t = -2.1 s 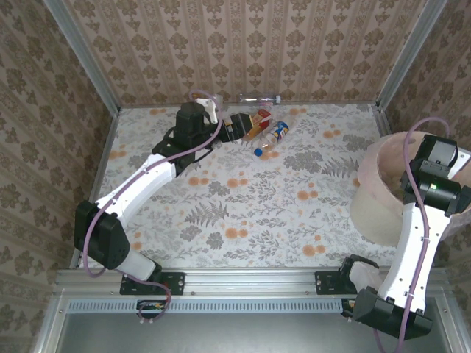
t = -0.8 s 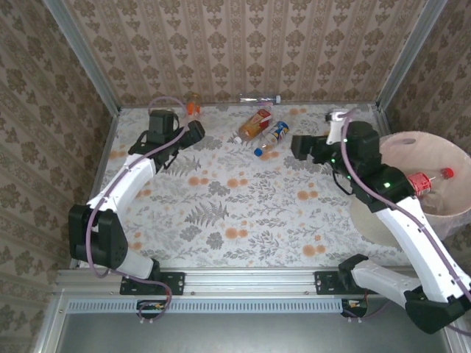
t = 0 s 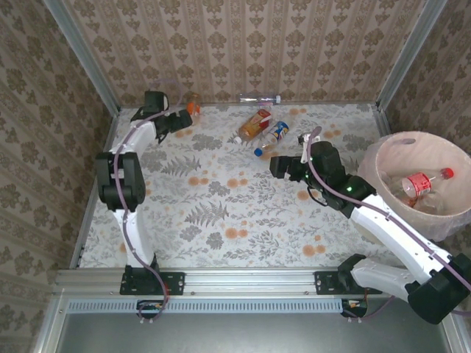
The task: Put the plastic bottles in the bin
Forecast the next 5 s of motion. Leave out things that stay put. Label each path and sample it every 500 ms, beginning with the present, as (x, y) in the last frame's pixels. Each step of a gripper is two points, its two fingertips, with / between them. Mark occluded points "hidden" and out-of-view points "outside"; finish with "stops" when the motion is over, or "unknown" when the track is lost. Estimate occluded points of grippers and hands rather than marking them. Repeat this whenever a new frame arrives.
orange-label bottle: (193, 110) (193, 110) (194, 110) (196, 116) (198, 122) (226, 134) (254, 140) (264, 140) (266, 144) (271, 152) (273, 156)
robot's left gripper: (166, 130)/(187, 121) (175, 121)/(195, 117) (185, 125)/(200, 123) (185, 128)/(197, 127) (189, 140)/(201, 138) (216, 157)/(228, 157) (251, 163)/(259, 166) (255, 162)/(261, 167) (258, 163)/(264, 169) (263, 173)/(268, 180) (263, 176)/(268, 183)
robot's right gripper: (275, 160)/(301, 159) (279, 156)/(305, 157) (281, 157)/(307, 158) (282, 158)/(308, 159) (281, 162)/(306, 163) (279, 161)/(302, 165) (272, 155)/(291, 160) (266, 158)/(281, 161) (266, 151)/(276, 151) (265, 144)/(278, 145) (266, 141)/(274, 143)

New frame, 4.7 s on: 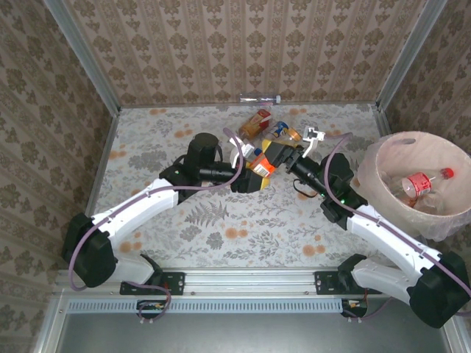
orange-label bottle: (273, 155) (273, 156) (327, 138) (402, 137) (414, 158) (418, 164) stops
robot's left gripper: (264, 175)/(268, 182) (264, 177)/(268, 184) (259, 171)/(270, 184) (239, 163)/(259, 172) (225, 159)/(248, 165) (222, 158)/(245, 163) (219, 158)/(243, 163) (209, 160)/(234, 162) (204, 164)/(229, 164) (202, 161)/(227, 161) (201, 161)/(226, 160)
robot's right gripper: (265, 141)/(276, 142) (266, 142)/(274, 143) (317, 122)/(330, 125) (397, 119)/(418, 127) (407, 142)/(426, 152) (401, 137)/(428, 156) (350, 125)/(381, 135) (272, 133)/(301, 131) (256, 131)/(280, 135) (269, 131)/(289, 139) (272, 133)/(288, 140)

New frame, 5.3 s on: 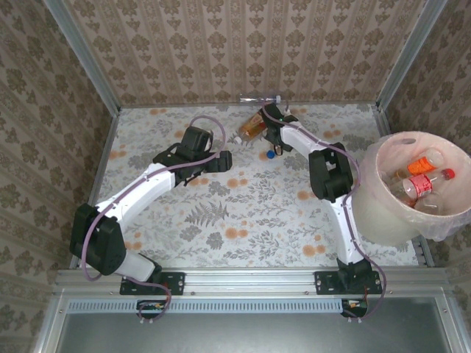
blue-label Pepsi bottle: (277, 132) (286, 120) (313, 109) (375, 124) (434, 145) hidden (436, 186) stops
robot's left gripper: (201, 161)/(226, 160) (207, 160)/(232, 159) (212, 159)/(236, 159) (216, 159)/(239, 159) (217, 158)/(239, 158) (214, 157)/(236, 156) (213, 157)/(235, 156) (213, 157)/(235, 156) (210, 156)/(232, 153) (214, 140)/(236, 137) (217, 118)/(236, 123)
robot's right gripper: (276, 137)/(289, 144) (276, 127)/(289, 131) (300, 118)/(313, 119) (359, 134)/(374, 137) (422, 152)/(441, 161) (427, 174)/(459, 190) (419, 164)/(455, 186) (406, 160)/(436, 181) (390, 143)/(421, 163) (315, 138)/(339, 143) (302, 138)/(323, 141)

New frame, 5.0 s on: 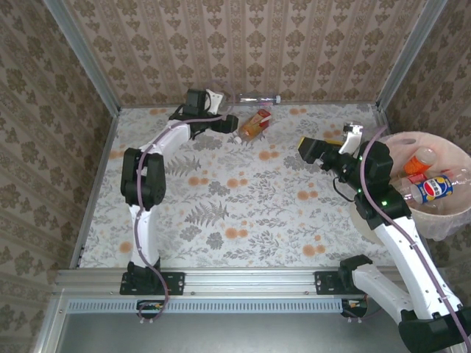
red and gold label bottle: (255, 126) (255, 125) (258, 124) (255, 128) (250, 133) (251, 124) (258, 113) (261, 111) (264, 112) (308, 114) (376, 121)
robot's left gripper: (216, 118)/(236, 123) (234, 128)/(251, 136) (239, 129)/(257, 137) (244, 129)/(257, 135) (236, 140)/(248, 145) (239, 133)/(250, 135) (249, 127)/(253, 129) (257, 125)/(254, 125) (262, 129)/(259, 129) (254, 126)/(253, 126) (231, 127)/(242, 129)
robot's right gripper: (302, 138)/(323, 141) (302, 139)/(324, 142) (308, 144)/(331, 147) (311, 146)/(333, 149) (307, 146)/(329, 149) (289, 145)/(310, 148) (270, 134)/(287, 134) (259, 114)/(272, 109) (256, 104)/(266, 100) (276, 103)/(289, 100) (369, 107)/(389, 114)

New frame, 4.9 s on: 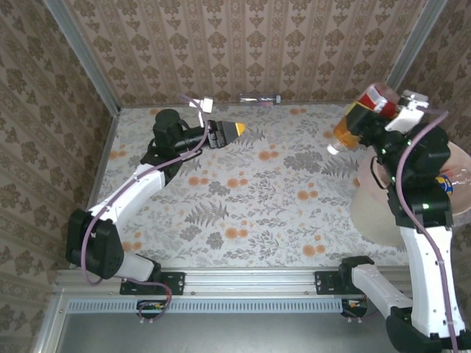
red and gold label bottle: (364, 115) (421, 142) (424, 160) (408, 167) (406, 167) stops
clear bottle with white cap: (260, 99) (260, 99) (260, 99) (260, 99) (260, 99) (260, 99) (260, 99) (260, 99) (260, 99) (257, 99) (250, 100)
robot's left gripper: (236, 125)/(244, 127) (203, 127)/(223, 125) (197, 126)/(218, 121) (196, 127)/(217, 122) (196, 129)/(217, 123) (195, 130)/(217, 124) (185, 139)/(207, 130) (193, 122)/(212, 111) (204, 101)/(220, 91) (220, 96)/(233, 89) (221, 103)/(233, 95)
robot's right gripper: (355, 103)/(375, 108) (422, 127)/(448, 137) (424, 145)/(450, 154) (418, 149)/(454, 166) (395, 143)/(427, 159) (387, 135)/(420, 150) (303, 108)/(333, 110) (252, 92)/(277, 94) (256, 80)/(274, 90) (275, 86)/(288, 100) (269, 85)/(280, 99)

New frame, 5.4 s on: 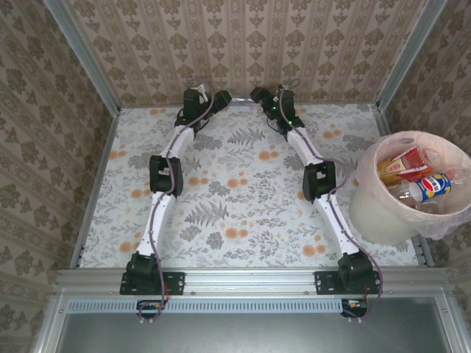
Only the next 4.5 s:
clear bottle with white cap: (244, 100) (239, 100) (239, 100) (242, 100) (246, 100) (253, 101) (254, 101) (247, 101) stops
robot's left gripper: (218, 104)/(230, 96) (213, 103)/(224, 95) (221, 104)/(232, 97) (221, 103)/(232, 97) (232, 104)/(243, 99) (253, 111)/(264, 108) (223, 103)/(234, 96) (220, 102)/(231, 94) stops
robot's right gripper: (252, 92)/(263, 104) (236, 101)/(250, 110) (261, 90)/(274, 101) (243, 91)/(255, 101) (249, 89)/(265, 98) (284, 81)/(300, 93) (274, 85)/(287, 97) (256, 90)/(267, 102) (238, 95)/(251, 106) (253, 92)/(266, 103)

